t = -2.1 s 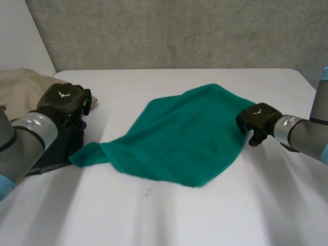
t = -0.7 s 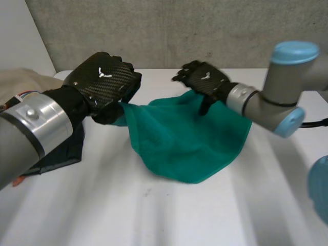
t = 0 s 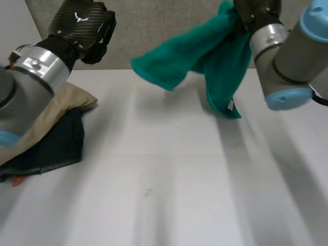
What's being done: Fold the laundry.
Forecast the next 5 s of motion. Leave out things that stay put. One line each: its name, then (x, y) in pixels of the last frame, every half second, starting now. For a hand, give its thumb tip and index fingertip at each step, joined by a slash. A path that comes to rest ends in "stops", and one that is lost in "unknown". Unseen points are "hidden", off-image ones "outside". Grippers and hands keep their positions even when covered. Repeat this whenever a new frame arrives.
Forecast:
green towel: (207, 59) (218, 127) (218, 131) (218, 130) (213, 120) (219, 113) (195, 100) (169, 63) (156, 108) (158, 119) (171, 92)
left robot hand: (101, 52)/(105, 44) (123, 125)/(136, 96) (129, 127)/(144, 89) (126, 124)/(141, 85) (165, 132)/(186, 94) (165, 134)/(173, 119) (122, 64)/(127, 55) (99, 25)/(105, 21) (124, 127)/(131, 115) (127, 148)/(137, 137) (120, 106)/(127, 95)
right robot hand: (241, 30)/(237, 20) (212, 160)/(197, 118) (262, 132)/(230, 101) (243, 132)/(233, 118) (238, 93)/(230, 84) (248, 74)/(244, 64) (245, 80)/(239, 72) (253, 33)/(245, 21) (211, 105)/(193, 70) (183, 109)/(161, 88) (220, 65)/(213, 51)

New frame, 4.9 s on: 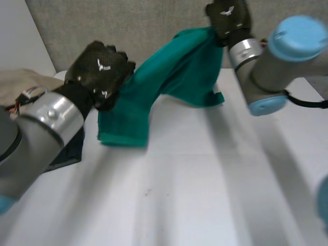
green towel: (165, 82) (193, 134) (190, 135) (190, 122) (190, 108) (173, 50) (177, 123) (174, 115) (172, 126) (172, 126) (176, 128)
left robot hand: (116, 100)/(123, 88) (137, 131)/(143, 120) (129, 135)/(134, 126) (123, 112)/(129, 103) (117, 89)/(123, 81) outside (111, 144)/(116, 134) (105, 145)/(110, 134) (89, 128)/(94, 120) (87, 125)/(91, 116) (85, 126)/(90, 118)
right robot hand: (219, 43)/(213, 32) (224, 155)/(213, 130) (245, 138)/(215, 117) (251, 115)/(231, 98) (257, 91)/(247, 80) outside (242, 139)/(235, 127) (246, 100)/(243, 91) (247, 155)/(225, 124) (245, 137)/(235, 121) (246, 139)/(239, 126)

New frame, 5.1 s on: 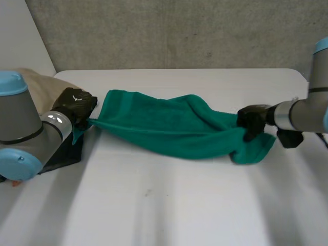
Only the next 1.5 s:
green towel: (177, 128) (192, 147) (176, 67) (173, 72)
left robot hand: (85, 127)/(89, 118) (85, 135)/(94, 124) outside (98, 133)/(104, 124)
right robot hand: (246, 139)/(240, 127) (285, 139)/(275, 128) outside (266, 129)/(260, 118)

